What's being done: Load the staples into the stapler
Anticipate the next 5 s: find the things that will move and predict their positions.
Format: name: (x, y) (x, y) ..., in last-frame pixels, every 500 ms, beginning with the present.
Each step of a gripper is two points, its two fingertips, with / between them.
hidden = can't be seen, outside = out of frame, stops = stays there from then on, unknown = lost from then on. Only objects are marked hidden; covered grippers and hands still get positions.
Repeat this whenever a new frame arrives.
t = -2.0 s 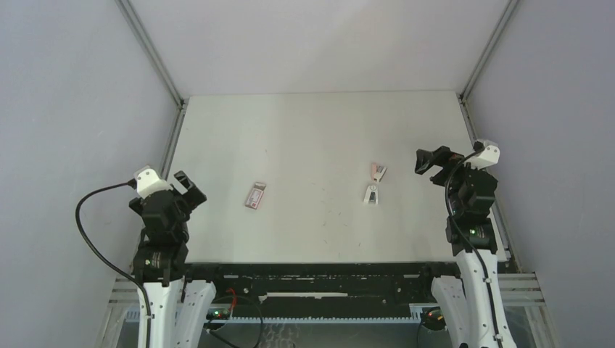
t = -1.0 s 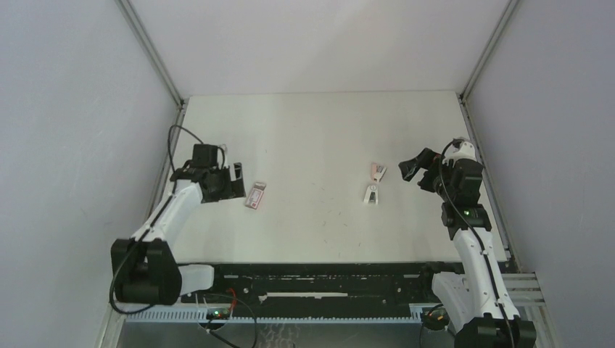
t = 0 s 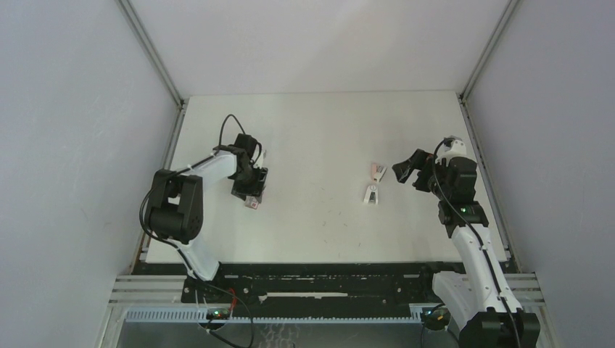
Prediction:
red and white staple box sleeve: (255, 197) (264, 198) (280, 205) (290, 204) hidden hidden hidden (288, 195) stops
robot's left gripper: (247, 199)/(260, 201) (251, 199)/(260, 201) (278, 206)/(289, 215) (273, 189)/(295, 195) (296, 223)/(314, 220) (292, 224)/(313, 220) (284, 218)/(306, 215) (278, 198)/(299, 196) (272, 180)/(294, 178) (228, 161)/(253, 156) (224, 186)/(251, 180)
robot's right gripper: (394, 166)/(417, 172) (392, 167)/(416, 172) (392, 167)/(416, 172) (392, 167)/(416, 172) (391, 168)/(415, 173) (392, 167)/(415, 173) (392, 167)/(415, 173) (391, 167)/(414, 172) (370, 178)/(392, 179) (317, 191)/(333, 188) (300, 201)/(314, 201)

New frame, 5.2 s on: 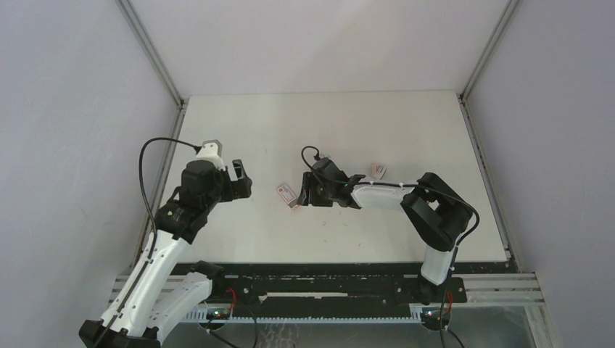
red and white staple box sleeve: (287, 195) (287, 194) (284, 194) (288, 200) (297, 209) (302, 213) (302, 213) (302, 213) (304, 214) (306, 217) (306, 219)
cardboard tray of staples: (289, 197) (289, 197) (286, 197) (291, 202) (301, 209) (307, 213) stops
robot's left gripper: (222, 184)/(249, 181) (221, 184)/(248, 182) (221, 184)/(248, 182) (221, 184)/(248, 182) (235, 183)/(261, 183) (268, 194)/(289, 197) (295, 186)/(311, 193) (304, 194)/(319, 201) (301, 206)/(316, 214) (299, 213)/(315, 224) (297, 216)/(312, 228)
robot's right gripper: (299, 202)/(312, 203) (296, 204)/(302, 205) (296, 203)/(300, 204) (298, 203)/(299, 203) (316, 207)/(317, 207) (317, 207)/(326, 203) (331, 204)/(343, 199) (331, 203)/(344, 199) (335, 203)/(347, 199) (336, 202)/(348, 199) (329, 210)/(336, 208)

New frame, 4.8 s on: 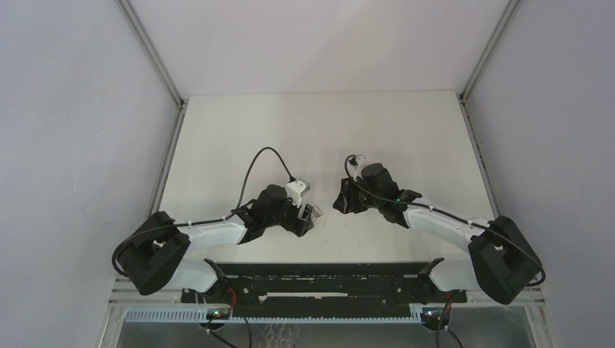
red and white staple box sleeve: (306, 218) (306, 220) (306, 221) (305, 221) (303, 216) (303, 214) hidden hidden (280, 209) stops
cardboard tray of staples: (311, 214) (311, 216) (311, 216) (310, 216) (309, 208) (312, 202) (322, 185) stops
robot's left gripper: (297, 213)/(313, 224) (298, 217)/(310, 227) (300, 217)/(310, 225) (300, 217)/(308, 224) (298, 215)/(306, 221) (296, 215)/(305, 220) (289, 217)/(299, 222) (273, 212)/(287, 214) (267, 196)/(292, 197) (233, 140)/(258, 142) (220, 152)/(247, 151)
robot's right gripper: (334, 205)/(343, 203) (322, 208)/(328, 207) (317, 210)/(322, 209) (317, 211)/(318, 211) (315, 199)/(316, 199) (320, 192)/(321, 192) (331, 181)/(331, 181) (330, 174)/(342, 173) (360, 176)/(376, 175) (375, 202)/(386, 202) (375, 202)/(380, 202)

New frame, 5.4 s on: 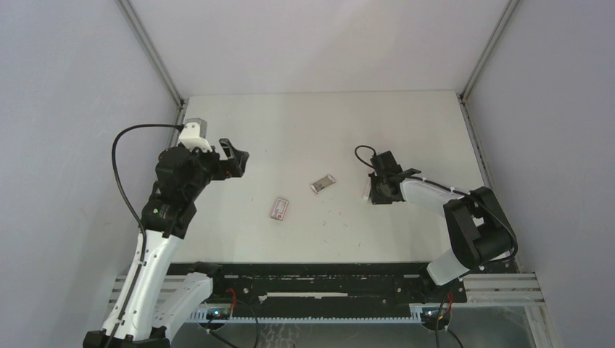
small white stapler: (370, 191) (341, 199) (327, 232) (324, 241) (322, 247) (322, 247) (321, 235) (320, 231) (322, 224) (320, 218) (308, 204)
robot's left gripper: (221, 154)/(247, 153) (290, 186)/(306, 203) (316, 217)/(325, 245) (320, 231)/(324, 257) (323, 238)/(326, 257) (325, 248)/(325, 249) (323, 230)/(326, 234) (323, 229)/(326, 233) (322, 222)/(325, 226) (320, 211)/(324, 215) (304, 191)/(308, 195)
robot's right gripper: (376, 201)/(377, 201) (347, 207)/(347, 207) (333, 244)/(333, 244) (334, 250)/(334, 250) (332, 254)/(332, 254) (332, 248)/(335, 247) (331, 224)/(336, 223) (329, 226)/(332, 226) (332, 222)/(333, 222) (333, 217)/(333, 218) (337, 220)/(341, 221)

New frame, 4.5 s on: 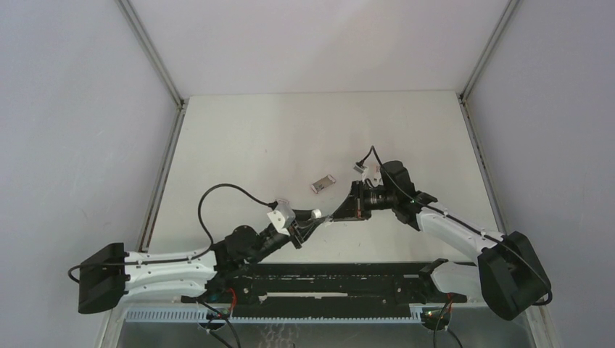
small white stapler: (320, 217) (307, 203) (312, 229) (310, 229) (309, 228) (309, 224) (306, 217) (304, 210) stops
robot's left gripper: (320, 210)/(323, 215) (304, 191)/(307, 195) (314, 218)/(314, 222) (314, 221)/(314, 225) (313, 219)/(313, 224) (286, 185)/(295, 200) (228, 168)/(252, 169) (219, 173)/(247, 175) (215, 173)/(243, 175) (212, 174)/(241, 175) (202, 174)/(232, 173)
robot's right gripper: (332, 217)/(333, 217) (337, 219)/(342, 220) (329, 225)/(332, 213) (312, 240)/(314, 224) (305, 241)/(306, 230) (305, 227)/(306, 223) (298, 212)/(302, 209) (301, 210)/(305, 207) (300, 209)/(305, 205) (303, 210)/(313, 202) (373, 166)/(385, 167)

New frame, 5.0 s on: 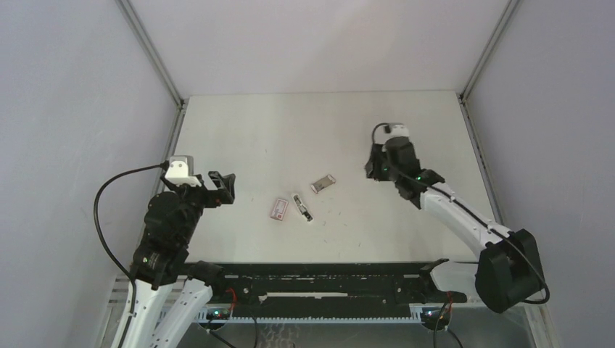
small pink stapler: hidden (378, 172) (377, 172) (374, 173) (360, 180) (344, 183) (334, 184) (330, 185) (320, 194) (311, 223) (312, 226)
robot's left gripper: (203, 174)/(232, 173) (201, 177)/(231, 175) (199, 177)/(229, 175) (200, 177)/(229, 175) (269, 181)/(291, 184) (320, 177)/(338, 182) (325, 178)/(338, 181) (330, 179)/(330, 179) (315, 192)/(318, 195) (312, 222)/(313, 227) (314, 228)/(314, 233)
robot's right gripper: (366, 167)/(377, 167) (387, 170)/(395, 173) (384, 169)/(388, 171) (385, 168)/(385, 168) (382, 178)/(382, 179) (351, 175)/(352, 176) (340, 177)/(341, 177) (338, 178)/(340, 178) (341, 186)/(351, 183) (324, 237)/(327, 233) (319, 240)/(320, 239)

